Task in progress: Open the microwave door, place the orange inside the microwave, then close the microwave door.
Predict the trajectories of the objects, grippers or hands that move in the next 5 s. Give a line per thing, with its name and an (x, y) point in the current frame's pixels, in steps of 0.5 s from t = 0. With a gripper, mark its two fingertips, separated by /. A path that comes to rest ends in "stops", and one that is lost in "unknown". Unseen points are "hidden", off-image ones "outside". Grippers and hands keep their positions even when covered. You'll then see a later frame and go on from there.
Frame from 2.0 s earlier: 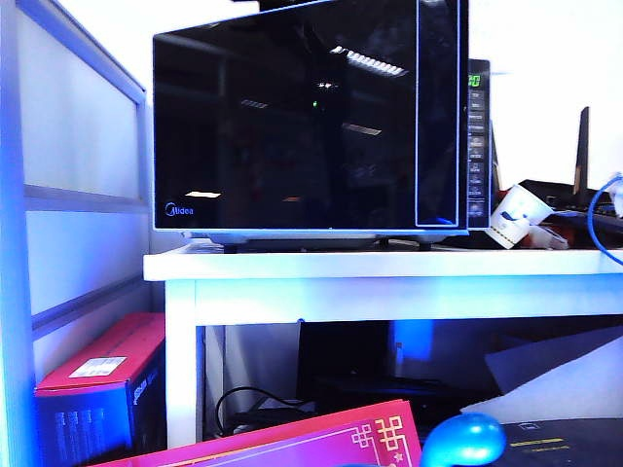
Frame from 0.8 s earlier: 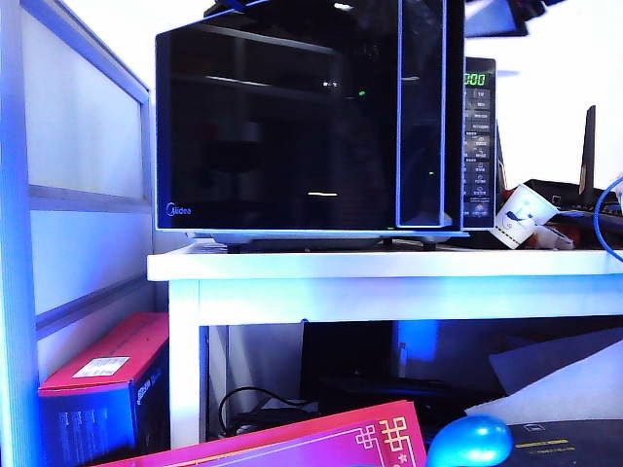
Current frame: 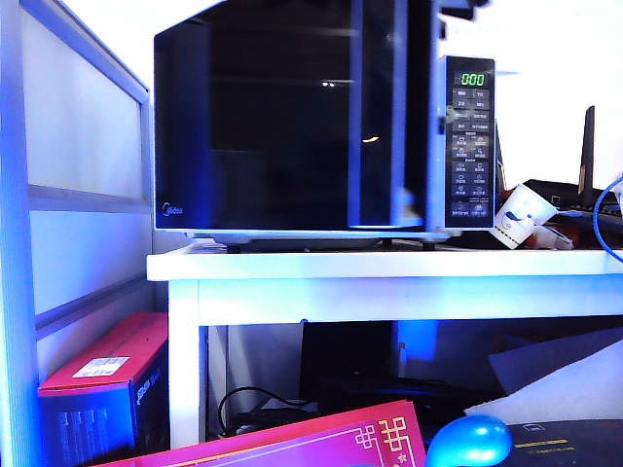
black microwave door: (295, 112) (220, 112) (164, 112) (134, 113) (116, 113) (111, 113) stops
orange: hidden (324, 35) (324, 35) (324, 35) (324, 35) (324, 35) (324, 35) (324, 35) (324, 35) (319, 36) (330, 15)
right gripper: outside outside outside outside outside (310, 24)/(349, 27) (308, 24)/(349, 27) (306, 27)/(349, 30) (304, 34)/(347, 37) (299, 37)/(339, 37) (312, 10)/(350, 12)

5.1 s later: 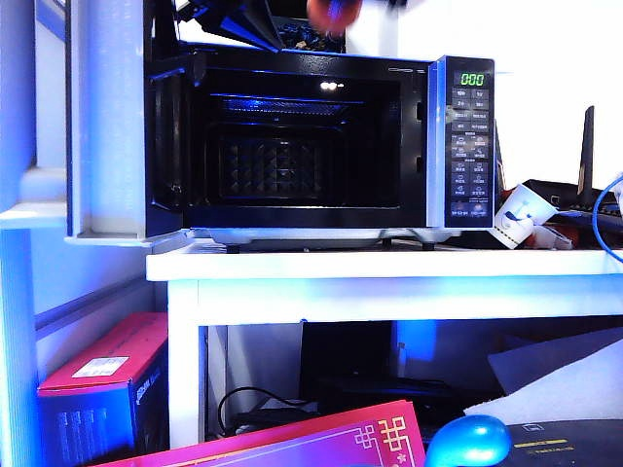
orange: (334, 9) hidden (361, 91) (351, 130) (334, 159) (319, 158) (324, 176) (308, 177) (298, 157) (294, 164) (294, 175)
right gripper: (316, 2)/(353, 4) outside (343, 76)/(388, 78) (332, 118)/(375, 120) (316, 153)/(358, 153) (302, 155)/(340, 157) (305, 170)/(343, 173) (289, 171)/(328, 173) (280, 152)/(319, 152) (276, 159)/(315, 161) (275, 172)/(314, 173)

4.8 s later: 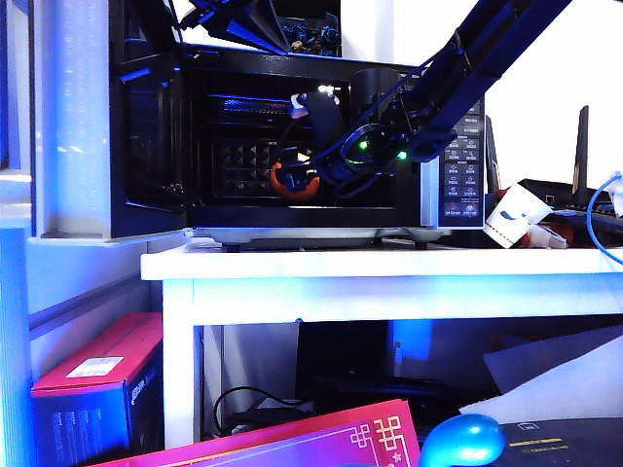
black microwave door: (95, 113) (96, 113) (94, 113) (93, 113) (93, 113) (93, 113) (113, 113) (140, 113) (180, 113) (226, 113) (273, 113)
right gripper: (276, 173)/(315, 175) (274, 169)/(312, 170) (268, 181)/(311, 182) (272, 175)/(316, 176) (279, 173)/(321, 174) (289, 172)/(329, 172) (328, 98)/(365, 93) (366, 21)/(397, 8) outside outside outside

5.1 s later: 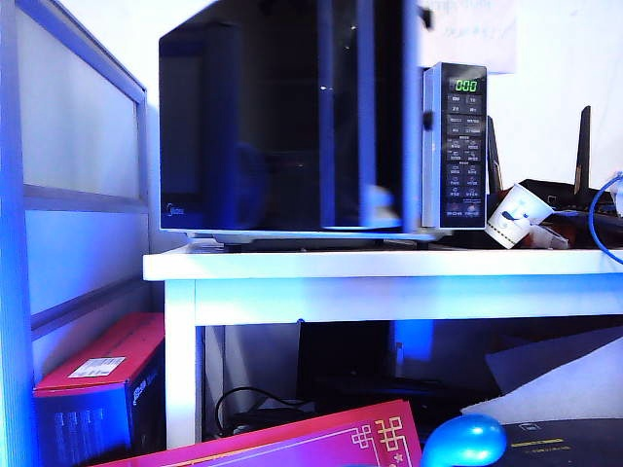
black microwave door: (287, 114) (312, 117) (315, 127) (309, 135) (309, 135) (307, 136) stops
left gripper: outside outside (379, 35)/(375, 41) (382, 61)/(376, 67) (382, 92)/(375, 97) (390, 89)/(383, 95) (386, 84)/(379, 90) outside outside outside outside

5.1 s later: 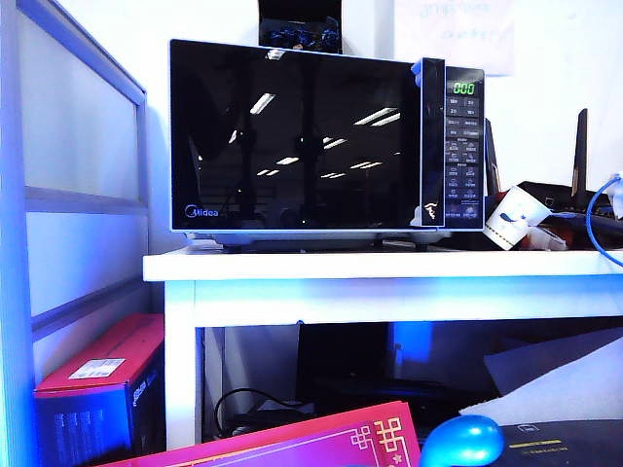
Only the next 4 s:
left gripper: outside outside outside outside (153, 129)/(150, 138) (158, 137)/(154, 150) (157, 130)/(154, 143) outside outside

